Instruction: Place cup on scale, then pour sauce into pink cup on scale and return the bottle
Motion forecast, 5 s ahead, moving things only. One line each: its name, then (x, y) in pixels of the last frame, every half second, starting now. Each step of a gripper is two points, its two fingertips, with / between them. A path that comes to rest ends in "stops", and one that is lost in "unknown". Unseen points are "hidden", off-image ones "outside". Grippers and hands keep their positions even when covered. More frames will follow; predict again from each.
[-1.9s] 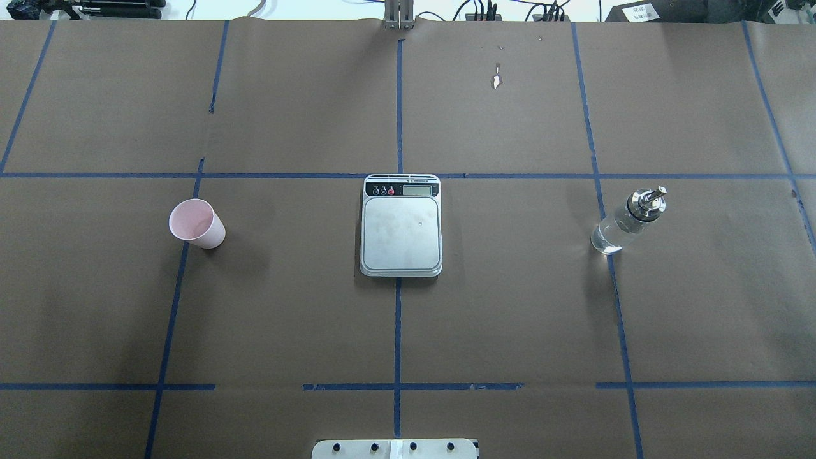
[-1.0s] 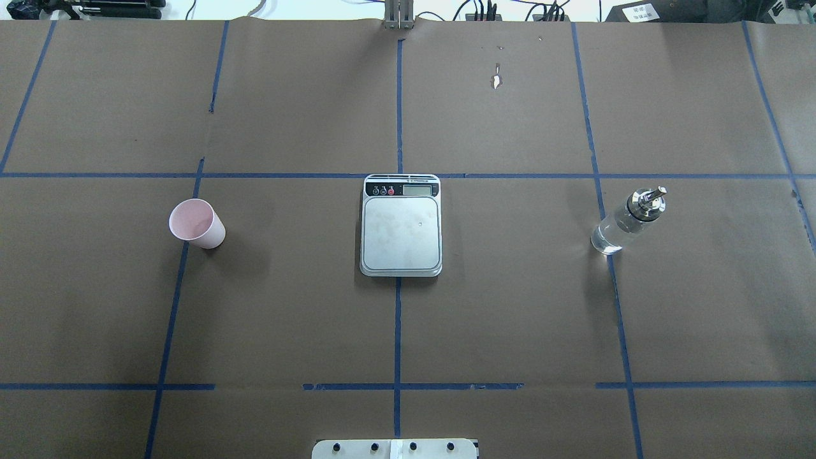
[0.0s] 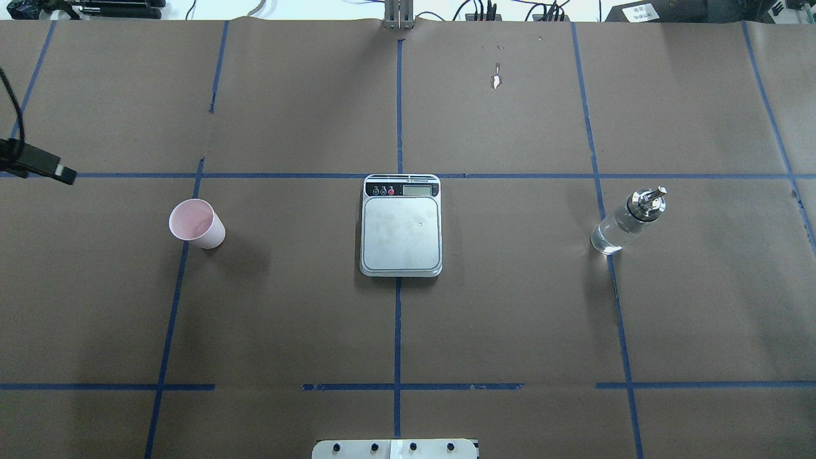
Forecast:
pink cup: (198, 224) (198, 224) (198, 224) (198, 224) (198, 224) (198, 224) (201, 224) (217, 213) (264, 200) (338, 204) (367, 204)
robot's left gripper: (25, 172)/(67, 179) (147, 203)/(192, 207) (146, 207)/(192, 212) (151, 208)/(193, 212) (157, 210)/(191, 213) (165, 214)/(186, 216) (175, 216)/(181, 217) (184, 215)/(185, 215) (238, 199)/(239, 199) (317, 200)/(318, 200) (357, 200)/(358, 200)

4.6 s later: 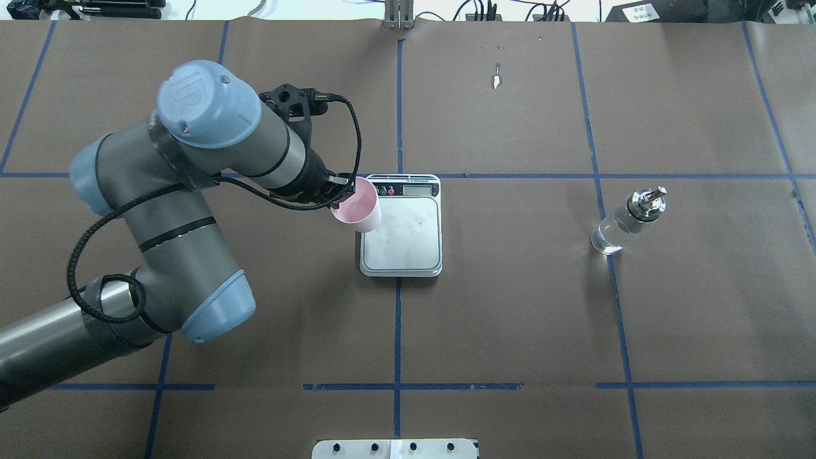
pink cup: (357, 205) (370, 203) (383, 201) (395, 199) (398, 211) stops
robot's left gripper: (330, 202)/(332, 202) (360, 198)/(361, 198) (374, 191)/(375, 191) (373, 200)/(375, 200) (376, 207)/(377, 207) (377, 210)/(380, 210) (360, 210)/(394, 211) (314, 217)/(362, 219) (251, 201)/(300, 205) (237, 196)/(288, 201) (235, 197)/(288, 202)
robot's right gripper: outside outside outside outside outside outside outside outside (759, 197)/(796, 184) (685, 235)/(718, 225) (626, 262)/(661, 252)

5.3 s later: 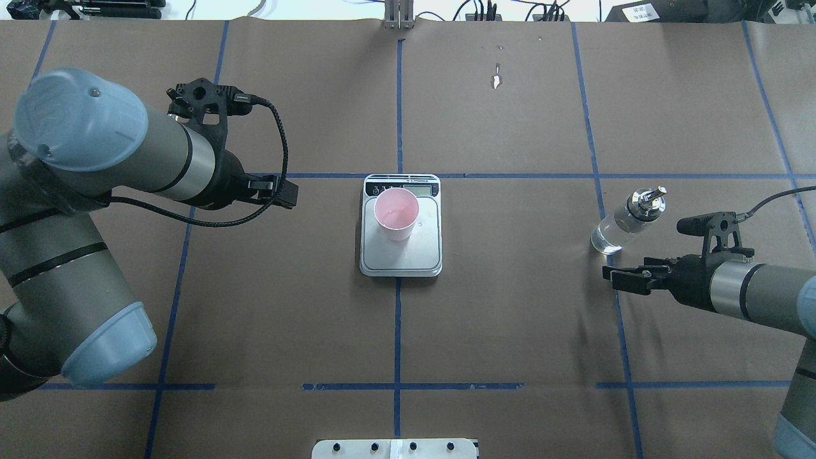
robot's right gripper: (605, 272)/(644, 264) (618, 260)/(660, 254) (617, 259)/(661, 253) (616, 258)/(662, 251) (600, 256)/(645, 247) (591, 254)/(636, 243) (596, 247)/(642, 237) (601, 239)/(648, 231) (597, 235)/(642, 229) (593, 230)/(638, 223) (596, 225)/(635, 220)

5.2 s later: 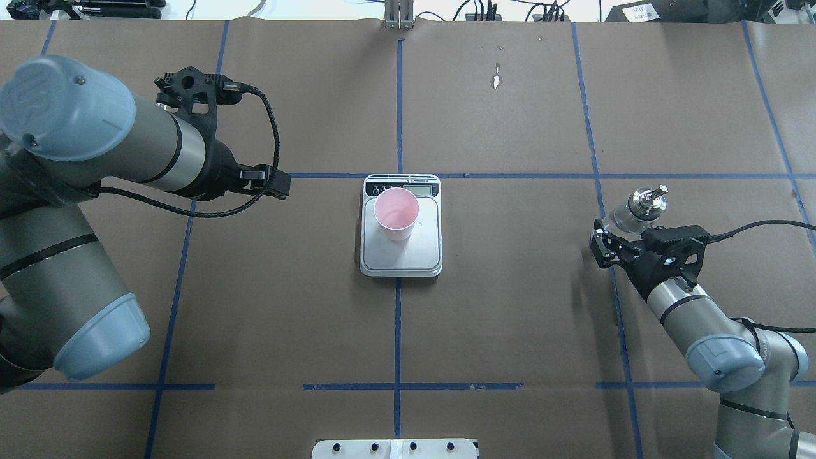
clear glass bottle with metal spout: (629, 221) (626, 206) (588, 184) (529, 172) (494, 174) (485, 183) (484, 191) (484, 198) (484, 204) (480, 207) (476, 206)
robot's left gripper: (226, 188)/(282, 192) (226, 187)/(281, 192) (213, 171)/(268, 177) (192, 159)/(247, 166) stops
robot's right gripper: (598, 222)/(630, 218) (597, 209)/(629, 205) (564, 189)/(599, 183) (514, 178)/(550, 169) (484, 189)/(517, 175) (488, 201)/(519, 185) (494, 206)/(521, 188) (495, 208)/(519, 189) (498, 211)/(518, 192) (497, 212)/(512, 192) (495, 211)/(509, 191)

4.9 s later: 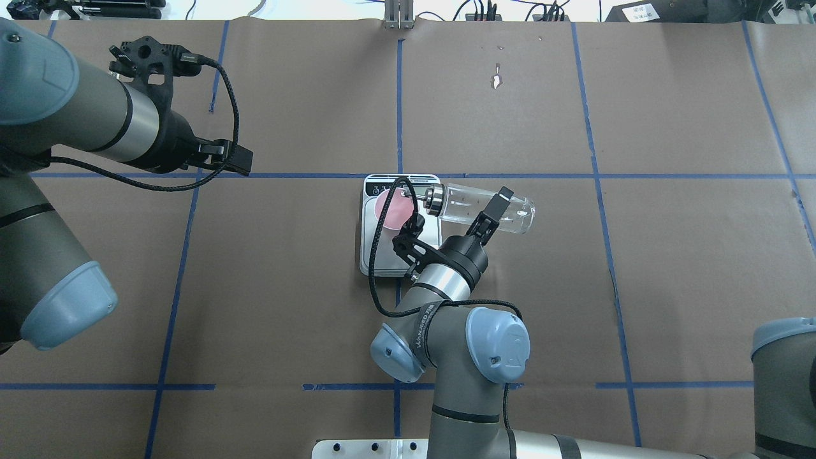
clear glass bottle with metal spout: (476, 207) (478, 204) (485, 202) (489, 199) (490, 196) (493, 194) (496, 191) (496, 187) (488, 186) (496, 178) (518, 163)
robot's right gripper: (495, 212)/(509, 191) (499, 208)/(511, 188) (509, 206)/(518, 184) (513, 202)/(519, 179) (515, 199)/(520, 175) (525, 197)/(528, 172) (526, 195)/(529, 171) (522, 189)/(531, 165) (508, 193)/(524, 171) (495, 193)/(524, 175) (493, 180)/(531, 171)

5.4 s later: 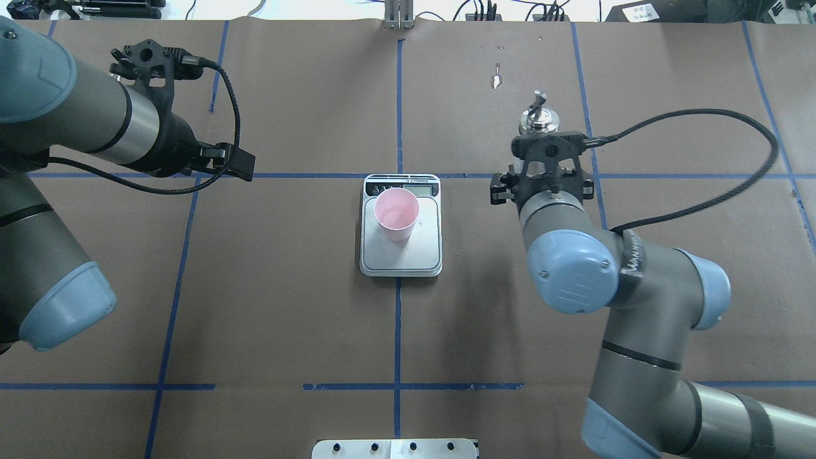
clear glass bottle with metal spout: (538, 150) (576, 160) (614, 170) (625, 182) (612, 198) (608, 206) (609, 209) (611, 211) stops
robot's right gripper: (515, 171)/(554, 168) (563, 176)/(599, 178) (597, 182)/(631, 187) (594, 186)/(627, 192) (578, 204)/(612, 208) (580, 210)/(614, 214) (581, 210)/(614, 214) (584, 209)/(617, 214) (585, 210)/(618, 215) (585, 212)/(623, 217) (579, 214)/(626, 221)

